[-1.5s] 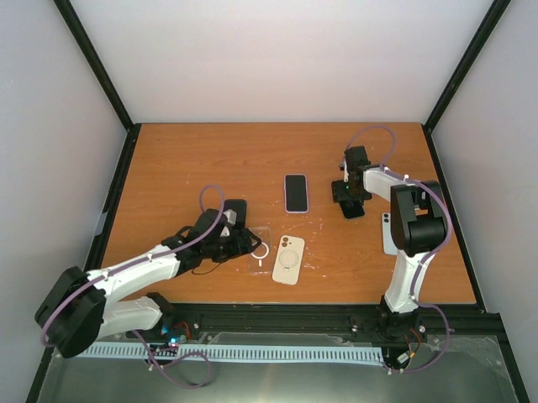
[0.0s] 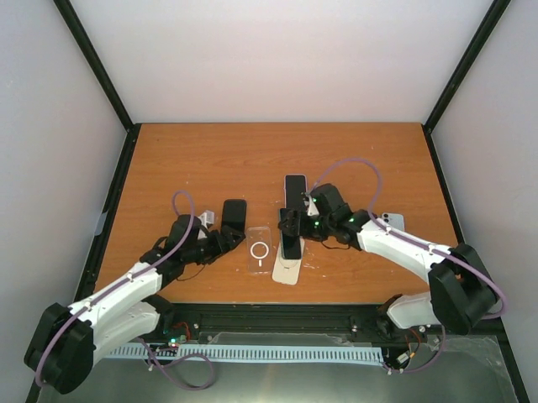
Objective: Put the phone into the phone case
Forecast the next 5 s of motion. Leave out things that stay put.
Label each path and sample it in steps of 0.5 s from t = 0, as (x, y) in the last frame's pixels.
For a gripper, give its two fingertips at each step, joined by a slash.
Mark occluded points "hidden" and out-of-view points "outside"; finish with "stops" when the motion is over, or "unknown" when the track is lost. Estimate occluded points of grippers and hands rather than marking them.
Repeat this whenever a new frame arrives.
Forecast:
clear phone case: (260, 250) (260, 250) (260, 250) (260, 250) (259, 250) (259, 250) (259, 250) (256, 250) (249, 252) stops
dark phone with teal edge: (290, 234) (280, 239) (270, 243) (260, 248) (259, 249) (259, 249) (259, 249) (255, 250) (249, 251) (247, 251) (245, 252)
robot's left gripper: (227, 246)/(244, 235) (221, 250)/(238, 238) (219, 250)/(237, 238) (220, 252)/(238, 240) (227, 252)/(240, 244) (233, 250)/(244, 244) (235, 248)/(246, 242) (238, 248)/(246, 244) (241, 248)/(245, 246) (239, 249)/(244, 246) (236, 250)/(242, 246)
robot's right gripper: (280, 226)/(298, 230) (256, 240)/(274, 247) (248, 240)/(265, 248) (249, 239)/(267, 246) (251, 238)/(272, 246) (256, 239)/(274, 244) (260, 238)/(279, 242) (256, 241)/(271, 244) (254, 244)/(264, 245) (252, 242)/(260, 246) (250, 241)/(256, 246)

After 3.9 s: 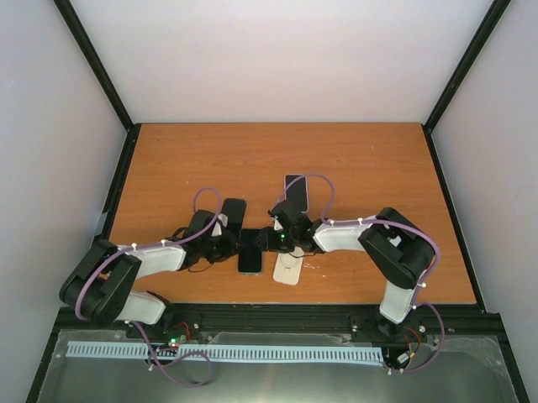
clear phone case: (250, 252) (248, 252) (245, 252) (246, 254) (248, 253) (251, 245) (252, 249) (252, 249) (253, 250) (250, 236) (249, 220)
dark phone with teal edge: (250, 251) (247, 251) (245, 251) (246, 254) (247, 252) (250, 245) (252, 249) (252, 249) (253, 250) (250, 236) (249, 220)
robot's left gripper: (241, 249)/(245, 246) (240, 248)/(245, 246) (236, 249)/(243, 246) (237, 252)/(243, 248) (237, 251)/(248, 244) (233, 228)/(243, 224) (240, 231)/(240, 232) (240, 230)/(241, 230) (240, 227)/(240, 227) (240, 226)/(241, 227) (241, 240)/(241, 240)
robot's right gripper: (253, 244)/(263, 245) (254, 243)/(262, 246) (250, 240)/(256, 245) (246, 251)/(249, 254) (248, 249)/(249, 250) (252, 242)/(253, 241) (255, 247)/(255, 246) (255, 246)/(255, 246) (256, 248)/(256, 247) (254, 234)/(254, 234) (251, 217)/(251, 218)

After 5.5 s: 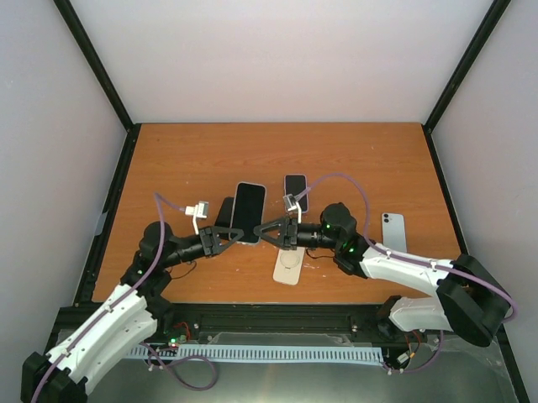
clear phone case: (248, 213) (250, 210) (253, 198) (258, 190) (262, 192) (260, 194) stops
dark phone with teal edge: (248, 213) (250, 210) (253, 198) (258, 190) (262, 192) (260, 194) stops
robot's left gripper: (242, 232)/(242, 232) (244, 228)/(245, 227) (244, 221)/(245, 221) (255, 194)/(256, 193) (255, 204)/(261, 199) (242, 205)/(257, 196) (244, 223)/(258, 217) (254, 252)/(263, 247) (266, 258)/(270, 256) (272, 259)/(274, 258) (276, 259)/(277, 258)
robot's right gripper: (255, 230)/(257, 233) (257, 233)/(257, 234) (266, 228)/(281, 232) (287, 229)/(313, 235) (308, 231)/(337, 240) (302, 239)/(327, 246) (292, 247)/(308, 252) (290, 253)/(306, 261) (282, 251)/(296, 259) stops

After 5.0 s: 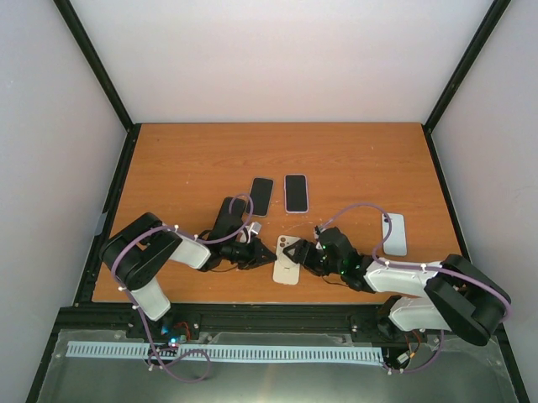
cream phone case: (288, 260) (287, 260) (286, 259) (281, 257) (275, 257) stops
light blue phone: (393, 234) (393, 234) (393, 234) (393, 234) (393, 234) (393, 234) (393, 234) (375, 233) (360, 231) (341, 234) (301, 248)
robot's left gripper: (276, 259)/(277, 258) (276, 259)/(277, 258) (274, 260)/(276, 259) (274, 260)/(275, 259) (258, 260)/(264, 256) (239, 246)/(257, 235) (235, 243)/(257, 234) (236, 240)/(258, 231) (236, 239)/(256, 231) (235, 240)/(253, 232) (244, 230)/(259, 224)
robot's right gripper: (284, 250)/(298, 259) (292, 252)/(306, 260) (285, 252)/(298, 259) (276, 245)/(286, 253) (266, 244)/(277, 251) (328, 204)/(358, 211) (380, 219)/(407, 233) (361, 222)/(385, 233) (348, 226)/(371, 231) (329, 229)/(350, 233) (287, 245)/(305, 237)

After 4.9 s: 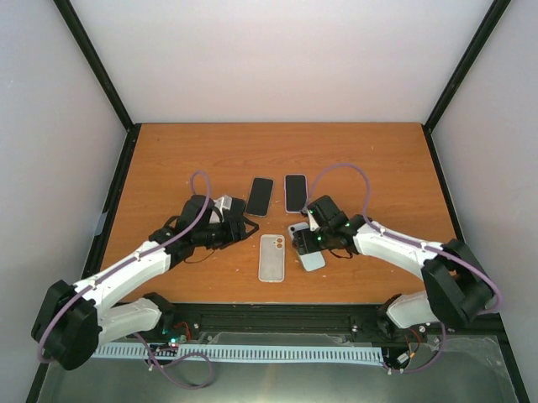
light blue phone: (307, 247) (280, 252) (276, 256) (271, 246) (276, 243) hidden (271, 256) (272, 258) (273, 255) (276, 251) (275, 248)
robot's left gripper: (242, 234)/(257, 227) (254, 229)/(267, 224) (264, 229)/(264, 229) (261, 229)/(262, 228) (259, 227)/(260, 227) (243, 216)/(262, 203) (234, 235)/(252, 226) (245, 249)/(259, 242) (252, 257)/(264, 251) (256, 259)/(267, 253) (261, 260)/(270, 255)
robot's right gripper: (294, 244)/(313, 239) (269, 255)/(283, 240) (265, 258)/(279, 241) (260, 263)/(273, 244) (271, 253)/(274, 250) (280, 247)/(281, 246) (278, 246)/(279, 246) (277, 254)/(278, 255) (279, 250)/(280, 251) (284, 248)/(285, 248) (281, 245)/(281, 246)

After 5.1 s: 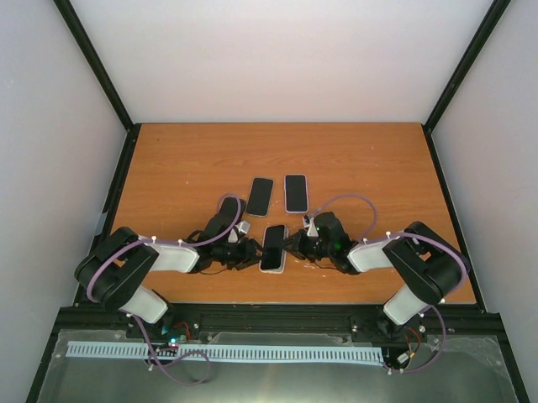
cream phone case: (274, 250) (277, 251) (280, 252) (276, 253) (269, 253) (266, 254) (265, 255) (265, 255) (263, 244) (258, 242) (259, 248)
light blue phone: (273, 248) (277, 250) (280, 252) (276, 252) (268, 253) (266, 254) (265, 255) (265, 255) (263, 244) (258, 242) (259, 248)
robot's left gripper: (261, 260)/(269, 255) (266, 264)/(272, 259) (259, 260)/(267, 254) (266, 260)/(270, 256) (261, 264)/(268, 259) (257, 265)/(265, 261) (256, 264)/(264, 260) (255, 264)/(263, 260) (250, 253)/(258, 245) (255, 243)/(256, 243) (257, 250)/(257, 251)
robot's right gripper: (279, 245)/(280, 246) (284, 245)/(292, 249) (284, 246)/(298, 251) (275, 245)/(288, 253) (270, 238)/(278, 247) (265, 251)/(272, 258) (268, 256)/(271, 259) (270, 258)/(271, 259) (270, 241)/(270, 242) (267, 245)/(269, 245) (263, 228)/(267, 228)

